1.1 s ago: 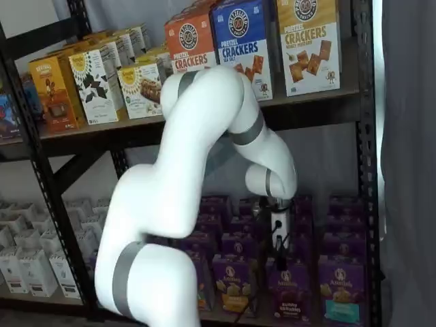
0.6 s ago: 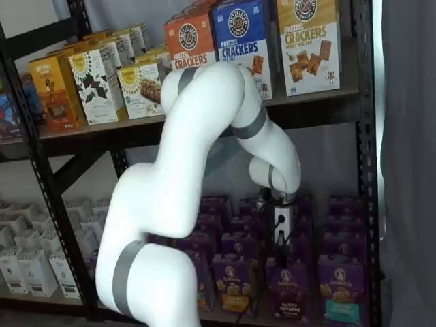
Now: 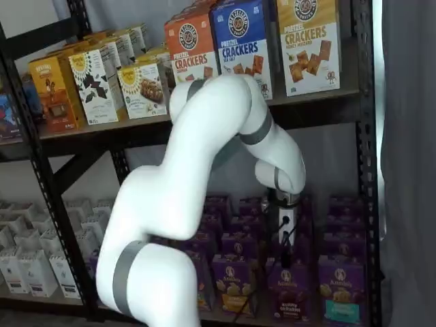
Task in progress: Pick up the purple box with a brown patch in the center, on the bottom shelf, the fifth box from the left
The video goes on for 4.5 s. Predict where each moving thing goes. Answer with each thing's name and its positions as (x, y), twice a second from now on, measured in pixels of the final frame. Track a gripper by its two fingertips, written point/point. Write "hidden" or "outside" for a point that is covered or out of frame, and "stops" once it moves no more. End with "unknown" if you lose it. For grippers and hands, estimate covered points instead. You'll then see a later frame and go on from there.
gripper: (286, 264)/(289, 245) (287, 268)/(289, 250) (290, 275)/(292, 257) (287, 279)/(289, 261) (288, 280)/(290, 263) (289, 279)/(290, 267) (290, 279)/(291, 269) (289, 279)/(290, 273) (289, 279)/(290, 272) (283, 279)/(283, 273)

